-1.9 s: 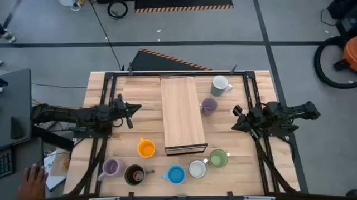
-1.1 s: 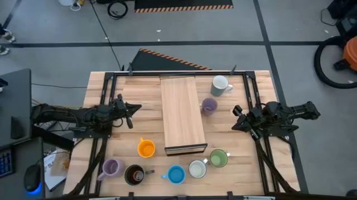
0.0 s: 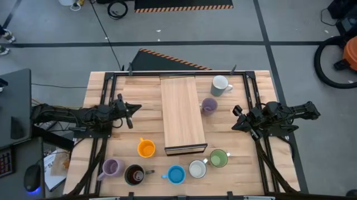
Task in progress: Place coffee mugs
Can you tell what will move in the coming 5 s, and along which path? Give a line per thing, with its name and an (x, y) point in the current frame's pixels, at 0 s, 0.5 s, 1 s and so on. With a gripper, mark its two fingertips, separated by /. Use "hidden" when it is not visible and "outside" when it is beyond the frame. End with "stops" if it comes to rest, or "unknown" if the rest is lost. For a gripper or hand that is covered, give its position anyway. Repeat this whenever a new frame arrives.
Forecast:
robot's left gripper: (142, 105)/(142, 106) (140, 100)/(140, 101) (122, 86)/(122, 87) (115, 78)/(114, 78) (120, 80)/(120, 80) (120, 81)/(120, 82) (127, 85)/(127, 85) (131, 83)/(131, 84) (141, 90)/(141, 91) (143, 139)/(143, 140) (145, 166)/(145, 168)
robot's right gripper: (232, 128)/(231, 128) (240, 118)/(239, 117) (247, 81)/(247, 81) (255, 75)/(255, 75) (251, 76)/(251, 76) (248, 77)/(248, 77) (247, 71)/(247, 71) (228, 84)/(228, 84) (217, 85)/(217, 85) (217, 76)/(217, 76) (219, 72)/(220, 72)

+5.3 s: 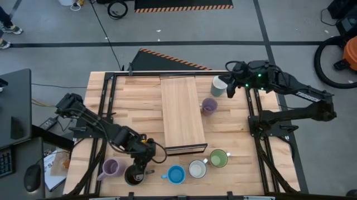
robot's left gripper: (146, 157)/(146, 163) (147, 147)/(147, 153) (152, 128)/(152, 133) (152, 118)/(152, 123) (152, 118)/(153, 122) (152, 118)/(153, 122) (152, 118)/(153, 122) (153, 116)/(154, 120) (157, 111)/(157, 116) (160, 106)/(160, 110) (160, 103)/(160, 107)
robot's right gripper: (218, 78)/(218, 78) (214, 96)/(215, 94) (216, 95)/(218, 90) (214, 92)/(217, 87) (213, 92)/(216, 88) (213, 92)/(215, 89) (215, 93)/(216, 92) (219, 93)/(219, 93) (223, 93)/(223, 92) (223, 87)/(223, 86) (223, 86)/(223, 85)

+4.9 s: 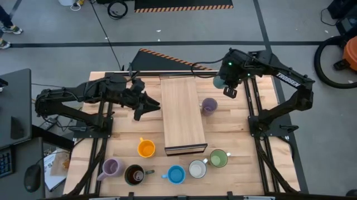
teal mug with white interior: (223, 79) (205, 86) (194, 80) (192, 79) (190, 79) stops
robot's right gripper: (223, 84)/(224, 83) (208, 92)/(208, 91) (195, 86)/(195, 84) (192, 87)/(192, 85) (191, 84)/(191, 83) (190, 84)/(190, 83) (191, 84)/(191, 82) (191, 84)/(191, 80) (190, 83)/(190, 80) (186, 85)/(186, 82) (184, 85)/(185, 81)

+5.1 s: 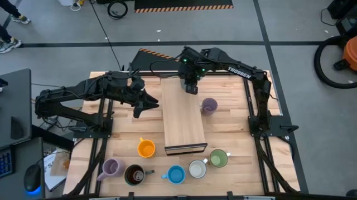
yellow mug: (146, 148) (146, 148) (146, 148) (146, 148) (146, 148) (146, 148) (146, 147) (147, 145) (144, 136) (151, 111) (160, 93)
robot's left gripper: (159, 102)/(159, 106) (153, 108)/(154, 113) (139, 128)/(140, 134) (143, 148)/(141, 155) (145, 154)/(141, 160) (142, 152)/(138, 158) (145, 153)/(144, 157) (145, 153)/(144, 154) (140, 145)/(140, 146) (149, 110)/(149, 111) (160, 90)/(160, 91)
robot's right gripper: (185, 85)/(185, 81) (187, 84)/(187, 76) (195, 69)/(196, 61) (204, 63)/(206, 54) (205, 67)/(206, 58) stops

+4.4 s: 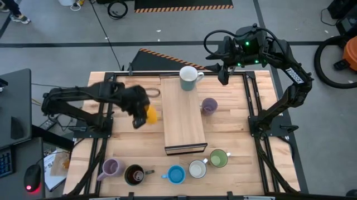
yellow mug: (149, 114) (159, 97) (166, 82) stops
robot's left gripper: (147, 117)/(148, 118) (157, 93)/(157, 94) (167, 85)/(167, 86) (167, 86)/(167, 87) (167, 86)/(167, 87) (170, 83)/(171, 86) (174, 78)/(176, 81) (175, 73)/(176, 77) (169, 76)/(170, 80) (166, 83)/(164, 87) (165, 84)/(163, 87)

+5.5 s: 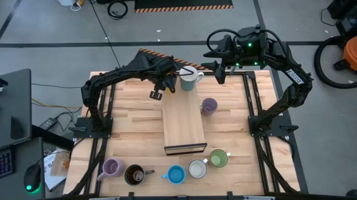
robot's left gripper: (167, 85)/(166, 86) (169, 84)/(168, 86) (170, 82)/(170, 86) (167, 78)/(167, 82) (164, 87)/(165, 92) (154, 122)/(154, 127) (148, 158)/(148, 163) (136, 183)/(137, 188) (133, 185)/(133, 188) (130, 183)/(129, 190) (131, 181)/(130, 187)
robot's right gripper: (201, 65)/(203, 56) (201, 65)/(203, 56) (201, 65)/(203, 57) (206, 74)/(208, 66) (209, 96)/(211, 88) (212, 97)/(213, 89) (211, 94)/(212, 87) (209, 95)/(210, 87) (209, 95)/(210, 87) (207, 93)/(208, 85) (205, 92)/(207, 84)

